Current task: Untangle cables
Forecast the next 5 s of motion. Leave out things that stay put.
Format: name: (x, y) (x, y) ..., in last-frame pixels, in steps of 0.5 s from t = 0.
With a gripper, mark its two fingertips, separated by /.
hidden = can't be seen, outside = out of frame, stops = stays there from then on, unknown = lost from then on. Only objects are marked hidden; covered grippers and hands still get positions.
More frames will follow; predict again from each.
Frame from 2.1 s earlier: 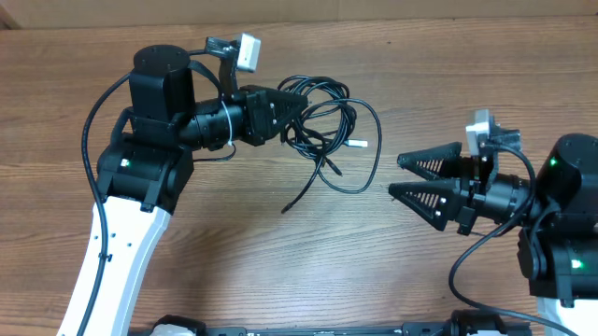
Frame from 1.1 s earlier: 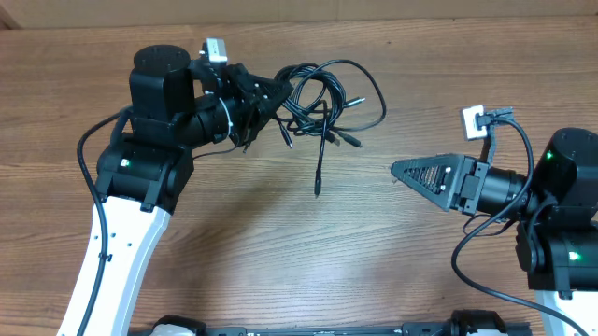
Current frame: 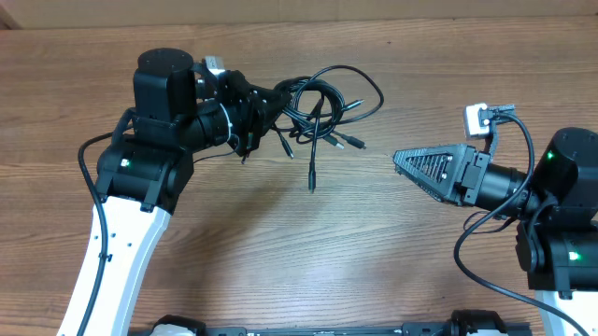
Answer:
tangled black cable bundle: (318, 112) (333, 112) (359, 121) (376, 132) (380, 130) (390, 122) (394, 110) (390, 106) (385, 103) (388, 113) (384, 117)
robot's left gripper: (289, 97)/(289, 97) (307, 90)/(307, 90) (336, 96)/(336, 95) (357, 107)/(358, 107) (370, 106)/(370, 107) (389, 103)/(389, 103) (396, 99)/(397, 100) (397, 99)/(397, 99) (373, 90)/(373, 90) (375, 101)/(375, 101) (376, 104)/(376, 105)
robot's right gripper: (395, 158)/(397, 163) (396, 157)/(397, 164) (399, 144)/(403, 153) (397, 134)/(401, 146) (396, 136)/(400, 143) (393, 132)/(399, 142) (394, 126)/(402, 139) (395, 127)/(403, 139) (391, 124)/(396, 121) (392, 142)/(391, 125) (392, 139)/(391, 136)

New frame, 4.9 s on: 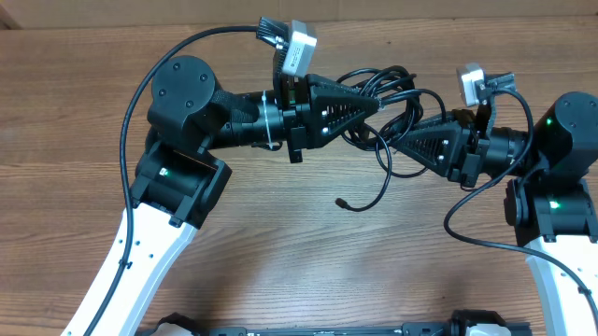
tangled black cable bundle: (387, 115) (373, 128) (360, 141) (348, 157) (359, 161) (366, 163) (364, 154) (391, 118) (392, 118) (384, 124) (383, 127)
robot's left gripper: (376, 103)/(376, 105) (372, 101)/(372, 102) (331, 77)/(331, 77) (332, 142)/(331, 142) (349, 148)/(349, 149) (357, 141)/(355, 151) (345, 113)/(326, 175) (325, 100)/(323, 142) (344, 104)/(373, 137) (356, 106)/(377, 128) (369, 120)/(371, 122)
robot's right gripper: (392, 139)/(391, 136) (394, 157)/(389, 128) (394, 158)/(388, 131) (399, 171)/(392, 123) (390, 178)/(381, 133) (380, 160)/(379, 159) (388, 151)/(388, 149) (407, 117)/(407, 116) (408, 116)/(408, 116) (398, 124)/(397, 123) (396, 130)/(394, 119)

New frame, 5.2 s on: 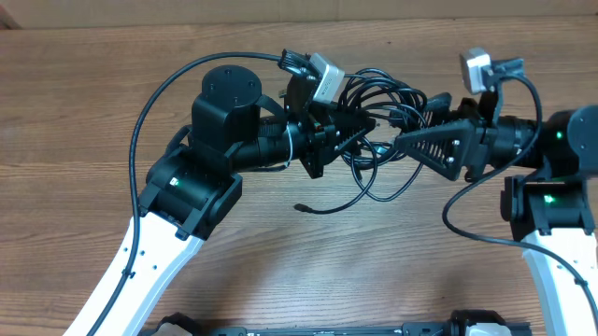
tangled black cable bundle: (382, 128) (372, 152) (361, 149) (356, 119) (360, 100) (387, 108) (392, 107) (390, 107) (389, 108) (386, 104) (369, 90)
robot's left gripper: (369, 119)/(370, 121) (371, 159)/(372, 162) (357, 147)/(358, 149) (345, 111)/(346, 113) (352, 93)/(353, 94) (378, 103)/(380, 104) (380, 99)/(382, 101) (374, 83)/(385, 88) (366, 66)/(390, 77) (373, 68)/(375, 69) (327, 46)/(328, 46)
robot's right gripper: (395, 140)/(389, 114) (396, 152)/(387, 116) (394, 150)/(389, 130) (419, 129)/(417, 117) (419, 128)/(418, 108) (419, 125)/(419, 107) (419, 119)/(419, 119) (417, 126)/(417, 126) stops

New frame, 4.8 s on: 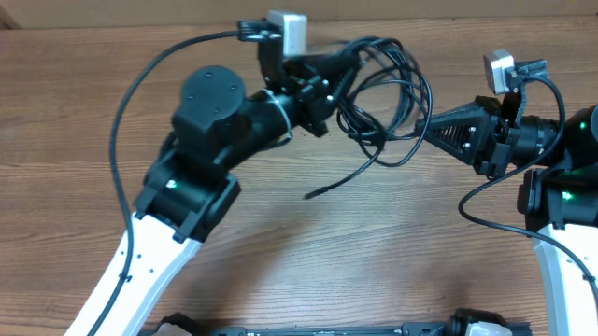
tangled black cable bundle: (381, 97) (351, 79) (331, 68) (353, 84) (375, 99) (385, 109) (375, 109) (365, 110) (363, 138) (371, 154) (370, 141)
robot's left gripper: (351, 56)/(351, 56) (300, 32)/(301, 32) (294, 39)/(294, 39) (335, 65)/(336, 65) (365, 71)/(366, 71) (349, 52)/(351, 53) (325, 38)/(325, 38) (328, 47)/(328, 47) (344, 80)/(344, 80) (353, 99)/(353, 99) (360, 87)/(360, 88)
robot's right gripper: (416, 126)/(416, 126) (416, 127)/(416, 127) (419, 139)/(414, 116) (420, 139)/(414, 114) (418, 130)/(416, 122) (417, 127)/(417, 127) (417, 127)/(417, 127) (421, 144)/(414, 112) (420, 140)/(416, 104) (417, 136)/(415, 105) (410, 128)/(410, 128)

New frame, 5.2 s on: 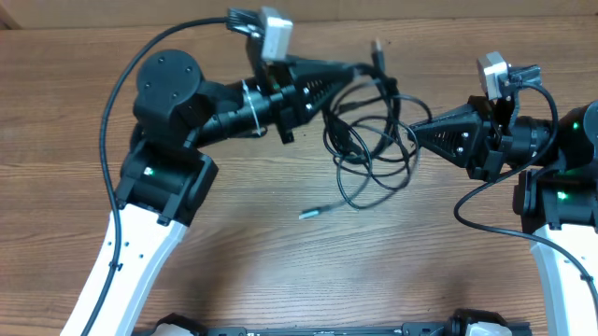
tangled black cable bundle: (366, 131) (331, 95) (336, 114) (343, 121) (332, 111) (350, 121) (364, 113) (375, 116) (363, 104) (347, 83) (330, 67)
robot's left gripper: (346, 69)/(346, 69) (292, 34)/(292, 34) (311, 54)/(311, 54) (327, 65)/(327, 65) (299, 50)/(299, 50) (331, 61)/(331, 61) (335, 44)/(335, 44) (357, 53)/(357, 53) (322, 28)/(323, 28) (298, 6)/(298, 6) outside
robot's right gripper: (409, 131)/(409, 131) (409, 132)/(409, 130) (411, 143)/(407, 120) (411, 139)/(407, 118) (419, 131)/(416, 111) (408, 138)/(404, 116) (399, 141)/(395, 123) (397, 132)/(397, 132) stops

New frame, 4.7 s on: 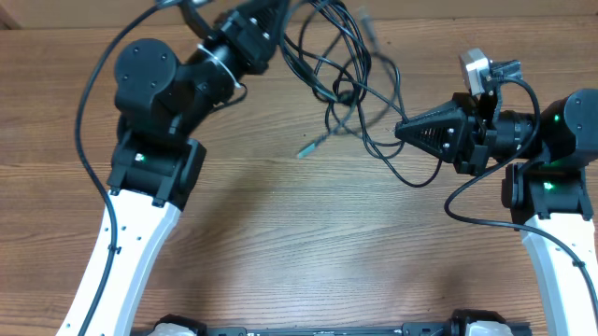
tangled black cable bundle: (341, 72) (323, 63) (262, 71) (255, 80) (267, 103) (292, 133) (306, 142) (316, 147) stops
robot's left gripper: outside outside outside (227, 8)/(227, 8) (248, 33)/(248, 33) (296, 63)/(296, 63) (311, 66)/(311, 66) (325, 73)/(326, 73) (314, 60)/(314, 60) (214, 22)/(218, 30) (243, 66)/(244, 84)
robot's right gripper: (397, 129)/(397, 129) (397, 129)/(397, 129) (396, 132)/(396, 132) (399, 143)/(394, 121) (401, 151)/(392, 113) (383, 162)/(372, 122) (353, 154)/(346, 120) (334, 147)/(330, 126) (327, 139)/(327, 138) stops

